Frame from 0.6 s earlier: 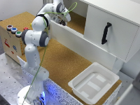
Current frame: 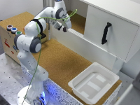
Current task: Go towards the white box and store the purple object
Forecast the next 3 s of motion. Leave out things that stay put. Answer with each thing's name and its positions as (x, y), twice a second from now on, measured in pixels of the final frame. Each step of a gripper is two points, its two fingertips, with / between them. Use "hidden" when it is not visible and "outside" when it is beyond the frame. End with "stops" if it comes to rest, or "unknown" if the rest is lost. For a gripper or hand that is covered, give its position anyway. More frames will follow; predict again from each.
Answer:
purple toy: (65, 30) (72, 41) (79, 53) (86, 64) (91, 74) (96, 80) (96, 87)
gripper: (67, 28)/(66, 27) (71, 38)/(70, 36) (79, 51)/(79, 49) (88, 63)/(88, 61) (92, 73)/(93, 71) (98, 78)/(99, 76) (98, 81)/(101, 77)

